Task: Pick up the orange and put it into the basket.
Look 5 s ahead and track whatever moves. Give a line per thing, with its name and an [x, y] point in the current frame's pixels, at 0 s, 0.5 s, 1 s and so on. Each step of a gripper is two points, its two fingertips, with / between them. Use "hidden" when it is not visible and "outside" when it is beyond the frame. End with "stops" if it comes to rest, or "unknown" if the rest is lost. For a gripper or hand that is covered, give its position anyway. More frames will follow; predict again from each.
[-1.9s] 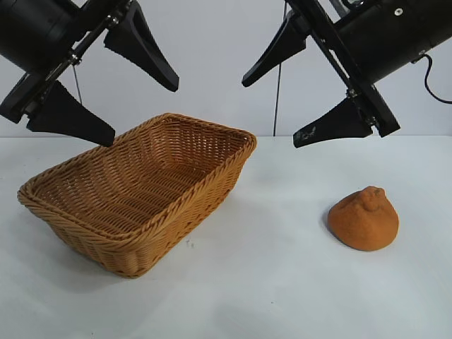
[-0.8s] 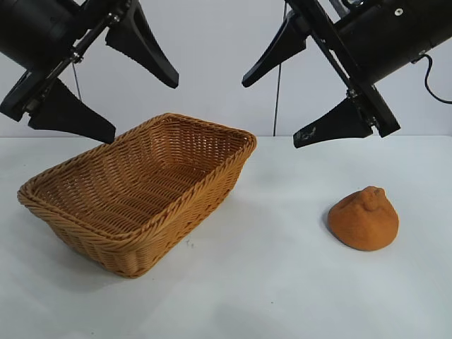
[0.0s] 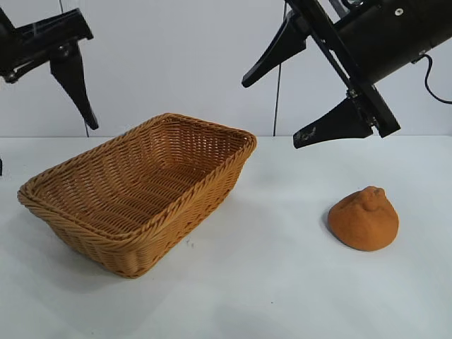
brown wicker basket: [138, 193] [138, 193] [138, 193] [155, 193] [175, 170] [173, 167] [177, 178] [190, 160] [195, 195] [196, 205] [196, 206]
robot's left gripper: [18, 167]/[80, 139] [31, 214]/[88, 184] [52, 258]/[101, 227] [75, 264]/[91, 253] [99, 212]/[105, 208] [71, 189]/[77, 186] [74, 197]/[81, 194] [87, 171]/[93, 169] [101, 204]/[107, 203] [93, 220]/[120, 212] [74, 168]/[119, 158]

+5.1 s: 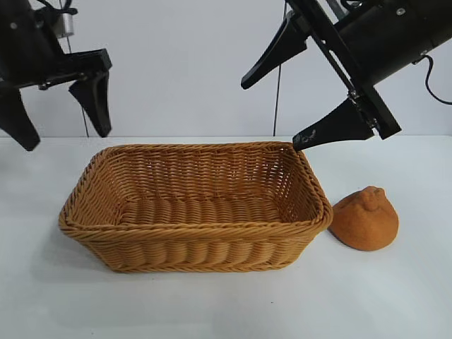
plush orange: [363, 220] [363, 220] [363, 220] [363, 220] [363, 220] [363, 220] [363, 220] [363, 219] [369, 203] [371, 119] [286, 142]
robot's left gripper: [52, 152]/[98, 145] outside/[5, 147] outside outside stops
robot's right gripper: [253, 107]/[284, 144] [253, 107]/[284, 144] [252, 109]/[283, 145] [252, 110]/[284, 146] [262, 93]/[296, 123] [355, 131]/[399, 140] [385, 140]/[429, 151] [358, 216]/[398, 229] [374, 212]/[379, 214] [378, 120]/[382, 122] [235, 120]/[240, 122]

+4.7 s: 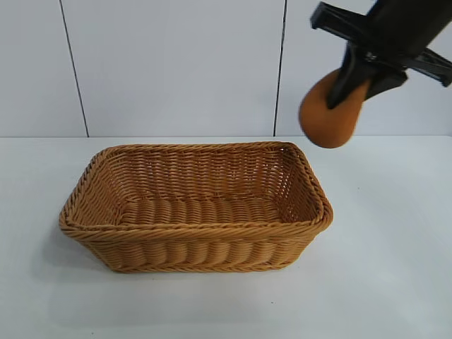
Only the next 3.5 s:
plush orange: [332, 109] [261, 161] [208, 200] [213, 202] stops
robot's right gripper: [336, 114]/[340, 116] [209, 153]/[213, 154] [208, 213]/[220, 215] [197, 158]/[241, 164] [268, 113]/[314, 110] [417, 98]/outside outside outside

